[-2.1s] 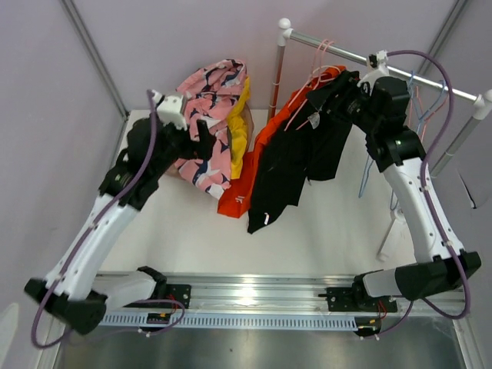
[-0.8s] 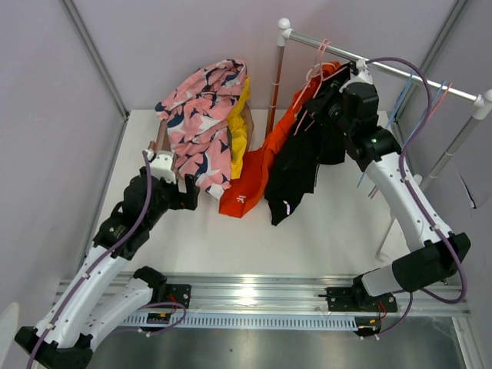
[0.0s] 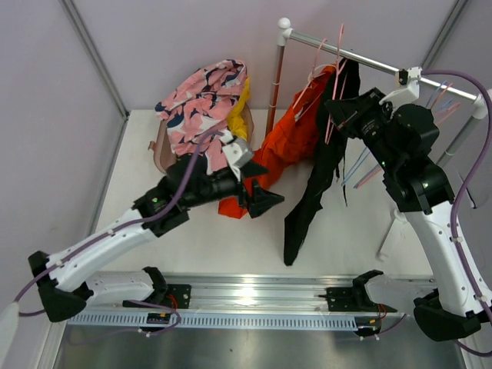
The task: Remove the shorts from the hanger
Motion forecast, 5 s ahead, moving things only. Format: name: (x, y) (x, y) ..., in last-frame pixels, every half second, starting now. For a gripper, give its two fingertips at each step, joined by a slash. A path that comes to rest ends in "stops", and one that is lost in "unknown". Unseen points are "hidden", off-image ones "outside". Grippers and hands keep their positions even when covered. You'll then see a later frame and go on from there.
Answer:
black shorts: (322, 158) (318, 160) (319, 160) (322, 162) (309, 200) (297, 231) (286, 237) (266, 239) (253, 238) (250, 238) (246, 235)
orange shorts: (281, 143) (281, 144) (281, 144) (284, 141) (284, 140) (287, 137) (289, 137) (288, 137) (289, 135) stops
pink wire hanger: (337, 92) (331, 96) (333, 95) (339, 101) (330, 156) (324, 214) (322, 229) (310, 235) (298, 241) (294, 244) (283, 237)
robot's left gripper: (268, 170)/(283, 196) (299, 178)/(311, 205) (313, 185)/(323, 209) (322, 195)/(322, 195) (306, 252)/(306, 252) (308, 208)/(308, 208) (254, 220)/(254, 220) (219, 238)/(219, 238) (205, 222)/(205, 222) (208, 217)/(208, 217) (207, 216)/(207, 216)
robot's right gripper: (329, 101)/(330, 102) (324, 107)/(325, 107) (325, 107)/(326, 107) (336, 107)/(336, 107) (345, 108)/(345, 109) (356, 113)/(356, 113) (282, 164)/(303, 169) (296, 190)/(318, 191) (303, 214)/(319, 215) (295, 232)/(307, 232) (294, 231)/(295, 231)

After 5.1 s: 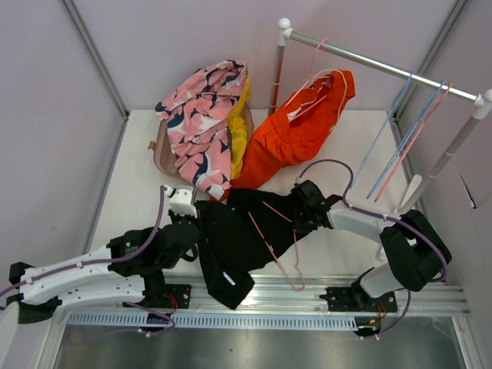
black shorts: (245, 234) (246, 231) (255, 220) (267, 214) (273, 227) (266, 234) (286, 225) (309, 205) (324, 185) (324, 179) (323, 174)
pink wire hanger: (281, 236) (288, 227) (305, 205) (312, 191) (290, 204) (279, 209) (317, 184) (345, 154) (358, 126) (360, 108) (361, 94)
robot's left gripper: (207, 216)/(207, 216) (206, 216)/(206, 216) (188, 217)/(188, 217) (207, 224)/(207, 224) (232, 225)/(232, 225) (233, 221)/(233, 221) (245, 220)/(245, 220) (267, 219)/(267, 219) (277, 212)/(277, 212) (278, 211)/(278, 211) (274, 213)/(274, 213)
robot's right gripper: (294, 231)/(294, 231) (302, 216)/(302, 216) (320, 196)/(320, 196) (328, 170)/(328, 170) (286, 190)/(286, 190) (269, 195)/(269, 195) (334, 162)/(334, 162) (362, 130)/(362, 130) (374, 104)/(374, 104) (372, 88)/(372, 88) (371, 78)/(371, 78)

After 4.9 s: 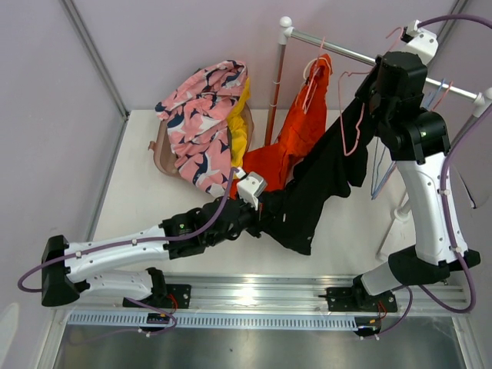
black shorts: (323, 174) (318, 187) (307, 215) (281, 226) (213, 179) (176, 95) (201, 97) (209, 119) stops
orange shorts: (290, 137) (290, 137) (289, 136) (289, 136) (287, 139) (281, 143) (280, 144) stops
pink wire hanger: (361, 95) (361, 97) (360, 107) (357, 113) (354, 111) (355, 110) (355, 114) (355, 115) (355, 112) stops
robot's left gripper: (275, 213)/(275, 213) (272, 212)/(272, 212) (269, 216)/(269, 216) (255, 214)/(255, 214) (193, 118)/(193, 118) outside (191, 52)/(219, 51) (182, 136)/(211, 136) (167, 178)/(195, 181) (165, 186)/(192, 189) (167, 191)/(195, 195)
robot's right gripper: (372, 78)/(372, 78) (367, 85)/(367, 85) (359, 79)/(391, 95) (370, 76)/(402, 93) (399, 94)/(431, 111) (357, 134)/(385, 145) (343, 134)/(369, 137) (299, 86)/(321, 89) (301, 85)/(310, 88) (284, 91)/(299, 95) (293, 83)/(314, 89)

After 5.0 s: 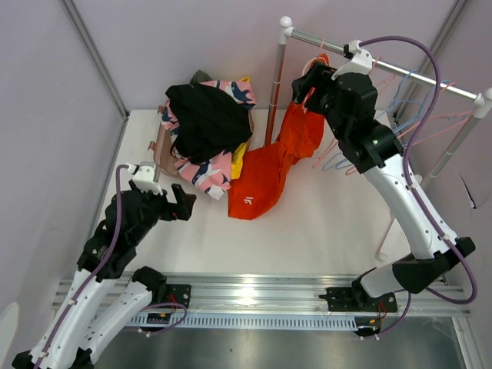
orange shorts: (279, 147) (279, 149) (278, 148) (281, 143) (281, 141) (281, 143) (294, 147) (294, 147) (299, 147) (298, 142) (282, 159)
pink wire hanger: (358, 112) (358, 111) (357, 112) (357, 112) (356, 110) (357, 111) (358, 114) (362, 119) (367, 120) stops
pink wire hanger: (312, 91) (312, 92) (310, 91) (307, 82) (306, 79) (305, 78) (305, 84) (303, 91) (304, 92) (310, 97) (318, 106)
robot's left gripper: (167, 191)/(195, 195) (167, 192)/(195, 196) (167, 193)/(195, 197) (197, 169)/(220, 181) (276, 158)/(294, 176) (295, 159)/(300, 163) (286, 169)/(286, 169) (264, 203)/(264, 203) (282, 213)/(282, 213) (277, 186)/(277, 186) (273, 138)/(273, 138)
robot's right gripper: (295, 82)/(316, 89) (296, 91)/(314, 96) (301, 98)/(301, 98) (298, 94)/(298, 94) (295, 88)/(295, 88) (295, 89)/(295, 89) (294, 92)/(294, 92) (298, 91)/(298, 91) (299, 92)/(299, 92) (302, 92)/(302, 92) (294, 138)/(294, 138)

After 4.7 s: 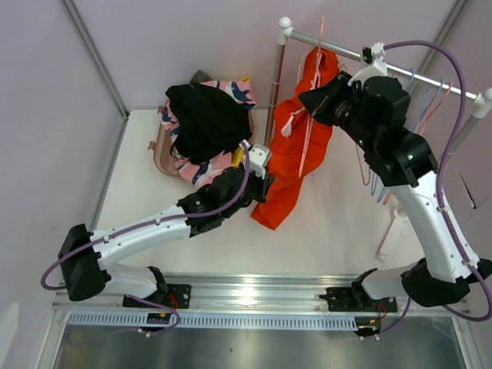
orange shorts: (297, 139) (273, 171) (247, 201) (234, 217) (223, 215) (206, 187) (180, 120) (183, 136) stops
pink wire hanger: (367, 120) (365, 119) (364, 119) (366, 118) (369, 121) (369, 123) (368, 120) (364, 119) (365, 116) (363, 114) (358, 118)
pink wire hanger: (312, 100) (321, 109) (329, 108) (320, 105) (320, 106) (324, 109) (322, 106) (325, 103) (329, 96) (321, 104) (326, 100)
robot's left gripper: (273, 177)/(273, 177) (268, 131)/(268, 131) (208, 166)/(208, 166) (202, 186)/(202, 186) (196, 176)/(197, 176) (187, 105)/(187, 105) outside (191, 80)/(216, 78) (149, 64)/(184, 63) (149, 170)/(179, 171) (146, 190)/(176, 190)
robot's right gripper: (301, 95)/(301, 95) (299, 146)/(299, 146) (319, 99)/(319, 99) (310, 92)/(310, 92) (309, 108)/(310, 109) (302, 104)/(319, 118) (297, 160)/(312, 165) (283, 183)/(295, 176) (285, 183)/(300, 173) (319, 181)/(344, 173) (352, 199)/(377, 193)

